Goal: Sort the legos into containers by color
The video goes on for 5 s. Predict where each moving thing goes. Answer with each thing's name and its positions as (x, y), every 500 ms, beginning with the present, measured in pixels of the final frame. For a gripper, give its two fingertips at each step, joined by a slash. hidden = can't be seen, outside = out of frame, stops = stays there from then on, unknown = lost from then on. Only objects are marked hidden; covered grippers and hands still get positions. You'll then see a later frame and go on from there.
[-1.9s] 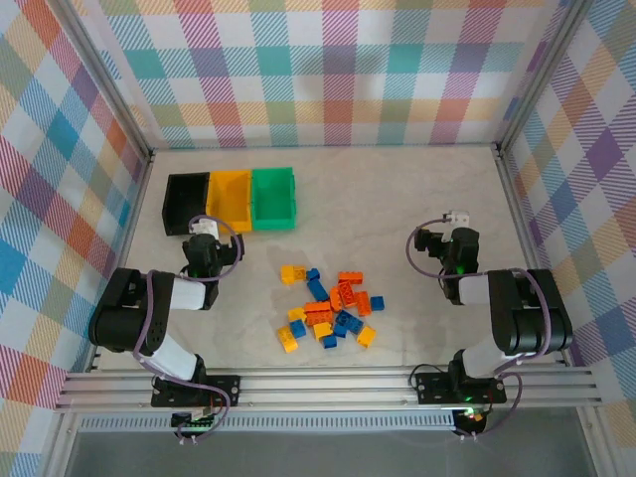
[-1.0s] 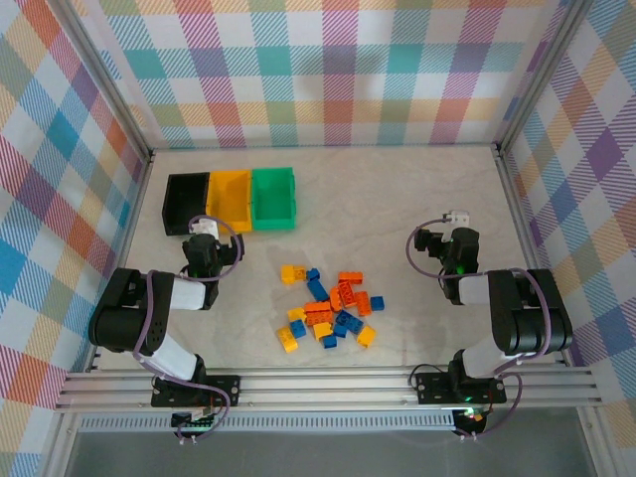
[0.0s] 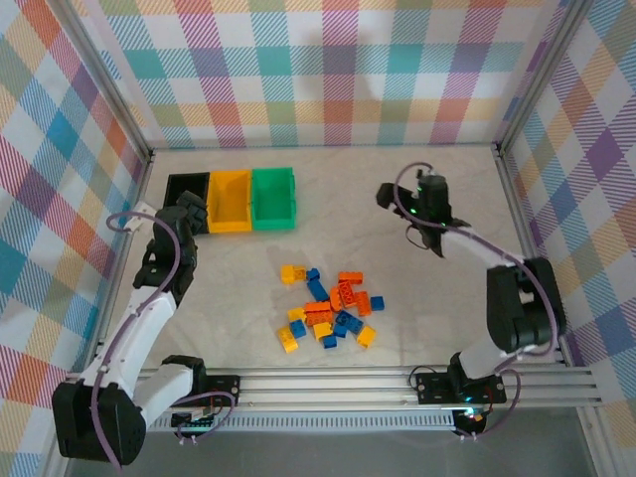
black bin: (186, 204) (186, 204) (187, 204) (219, 211) (251, 218) (277, 224) stops
yellow bin: (230, 201) (230, 201) (231, 201) (264, 209) (297, 217) (323, 224) stops
green bin: (273, 199) (274, 199) (275, 199) (309, 208) (342, 217) (369, 224) stops
robot's left gripper: (164, 229)/(185, 199) (188, 236)/(208, 209) (201, 247)/(221, 222) (215, 248)/(239, 225) (226, 248)/(252, 227) (228, 248)/(255, 229) (233, 253)/(260, 235) (233, 262)/(260, 245) stops
robot's right gripper: (383, 191)/(410, 203) (293, 205)/(319, 207) (288, 199)/(305, 200) (313, 207)/(317, 207) (370, 224)/(375, 223) (385, 229)/(390, 229) (371, 226)/(394, 227) (341, 276)/(374, 277) (336, 272)/(367, 273) (338, 274)/(360, 275) (349, 233)/(370, 234)

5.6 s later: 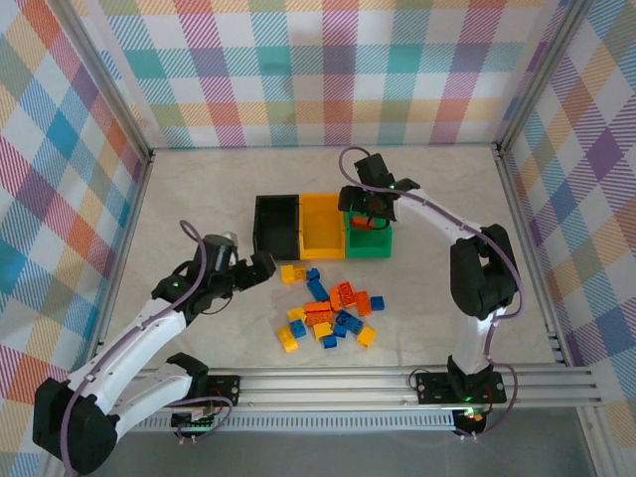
small blue brick: (297, 328) hidden hidden hidden hidden hidden hidden (320, 223) stops
robot's left gripper: (241, 277)/(270, 264) (280, 313)/(308, 322) (283, 323)/(303, 332) (287, 323)/(300, 329) (295, 288)/(309, 292) (314, 223)/(327, 225) (307, 229)/(332, 230) (278, 322)/(304, 327) (268, 331)/(297, 335) (265, 340)/(286, 344) (274, 332)/(284, 334)
robot's right gripper: (348, 202)/(377, 207) (356, 217)/(387, 223) (359, 222)/(390, 227) (359, 220)/(390, 226) (362, 226)/(393, 232) (367, 238)/(398, 245) (368, 239)/(399, 246) (368, 250)/(399, 256) stops

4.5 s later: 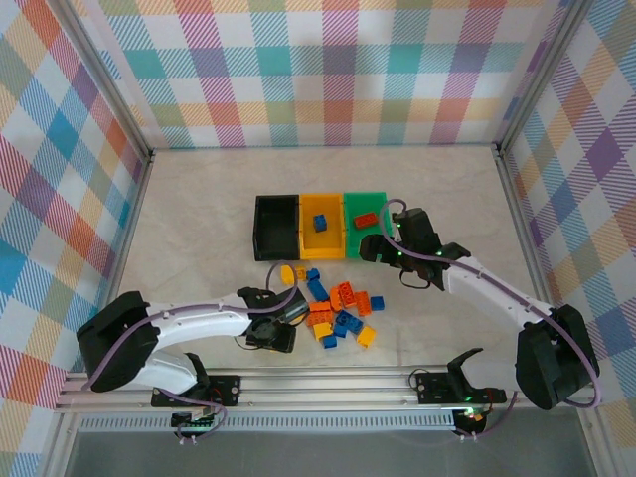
orange brick: (346, 293) (346, 293) (346, 293) (346, 293) (346, 293) (354, 292) (361, 287) (362, 266) (363, 245) (364, 229) (366, 236)
robot's left gripper: (265, 340)/(286, 344) (274, 331)/(284, 333) (280, 228)/(290, 227) (273, 216)/(297, 212) (272, 228)/(306, 222) (256, 259)/(290, 252) (254, 263)/(288, 256) (248, 263)/(281, 255) (245, 265)/(279, 257) (239, 269)/(273, 261) (239, 277)/(273, 270)
robot's right gripper: (366, 247)/(396, 252) (366, 247)/(396, 252) (367, 248)/(397, 253) (366, 253)/(396, 258) (348, 284)/(365, 283) (350, 287)/(360, 285) (356, 276)/(378, 275) (354, 282)/(371, 282) (355, 274)/(365, 274) (360, 207)/(371, 208) (348, 206)/(372, 210)

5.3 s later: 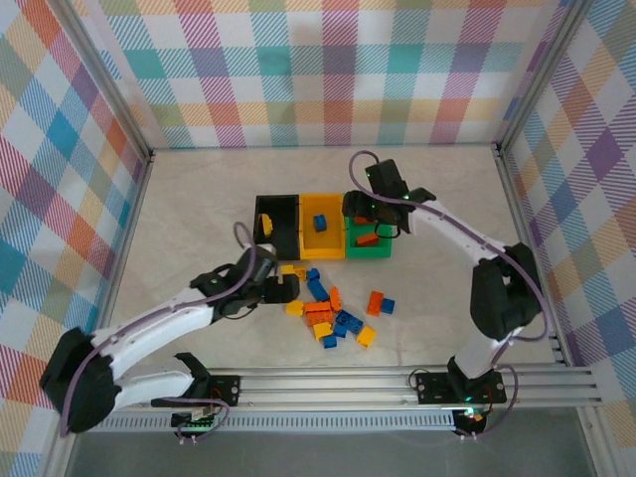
small yellow brick: (294, 307) hidden hidden hidden hidden (277, 232) (277, 235) (276, 240) stops
robot's left gripper: (261, 285)/(293, 285) (277, 297)/(298, 300) (263, 295)/(294, 300) (273, 302)/(291, 306) (262, 251)/(277, 251) (265, 216)/(283, 214) (265, 210)/(298, 206) (263, 260)/(296, 256) (258, 268)/(291, 263) (256, 269)/(289, 265) (253, 272)/(286, 267)
robot's right gripper: (350, 206)/(377, 210) (355, 218)/(383, 222) (355, 217)/(383, 222) (358, 215)/(386, 220) (362, 225)/(390, 231) (365, 243)/(393, 248) (368, 265)/(396, 271) (375, 298)/(400, 303) (386, 301)/(403, 305) (389, 305)/(405, 309) (361, 258)/(371, 259)

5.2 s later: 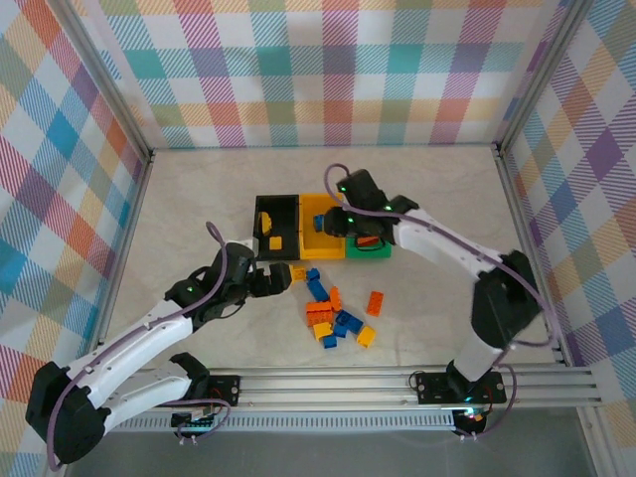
long blue brick: (318, 290) (318, 290) (318, 290) hidden hidden hidden hidden hidden (314, 227) stops
small blue brick: (329, 341) (329, 341) (329, 341) (329, 341) (330, 358) (331, 365) (331, 370) (331, 370) (331, 370) hidden hidden
small yellow brick: (322, 330) (322, 330) (322, 330) (322, 330) (319, 344) (318, 349) (317, 352) (317, 352) (317, 352) hidden hidden
orange brick: (335, 298) (335, 298) (335, 298) (336, 299) (359, 300) stops
orange brick: (317, 307) hidden hidden (317, 307) (311, 318) (309, 322) stops
orange brick: (319, 317) (319, 317) (319, 317) (319, 317) (318, 331) (319, 335) (319, 338) (319, 338) (319, 338) hidden hidden
robot's left gripper: (252, 277)/(285, 272) (253, 281)/(286, 278) (291, 301)/(322, 311) (302, 284)/(329, 290) (292, 293)/(313, 296) (268, 301)/(297, 307) (288, 297)/(299, 300) (300, 244)/(311, 245) (309, 209)/(325, 210) (289, 209)/(324, 208) (251, 235)/(288, 233)
robot's right gripper: (330, 225)/(340, 225) (308, 211)/(334, 211) (327, 224)/(356, 225) (338, 233)/(367, 235) (343, 232)/(373, 234) (344, 234)/(373, 236) (348, 231)/(377, 234) (357, 243)/(387, 246) (362, 260)/(391, 262) (330, 327)/(357, 317) (321, 376)/(343, 358)

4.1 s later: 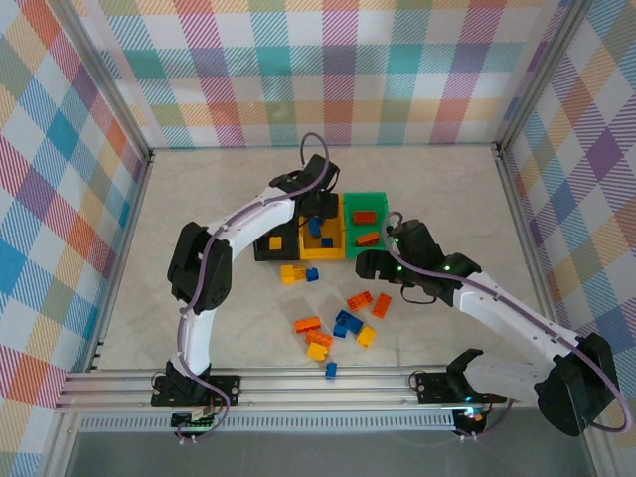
small blue brick: (331, 370) hidden hidden hidden hidden hidden (329, 227) hidden (329, 227) stops
robot's left gripper: (308, 206)/(330, 207) (279, 211)/(315, 209) (249, 236)/(286, 234) (244, 238)/(281, 236) (237, 246)/(274, 244) (254, 278)/(288, 277) (287, 313)/(318, 328) (306, 343)/(328, 360) (304, 346)/(320, 359) (302, 337)/(315, 346) (274, 268)/(289, 270)
robot's right gripper: (360, 264)/(389, 267) (326, 350)/(352, 335) (321, 378)/(342, 360) (330, 372)/(340, 363) (334, 308)/(345, 304) (315, 226)/(325, 226) (308, 221)/(337, 220) (328, 226)/(359, 225) (339, 222)/(370, 223) (344, 223)/(375, 226) (351, 234)/(382, 238)

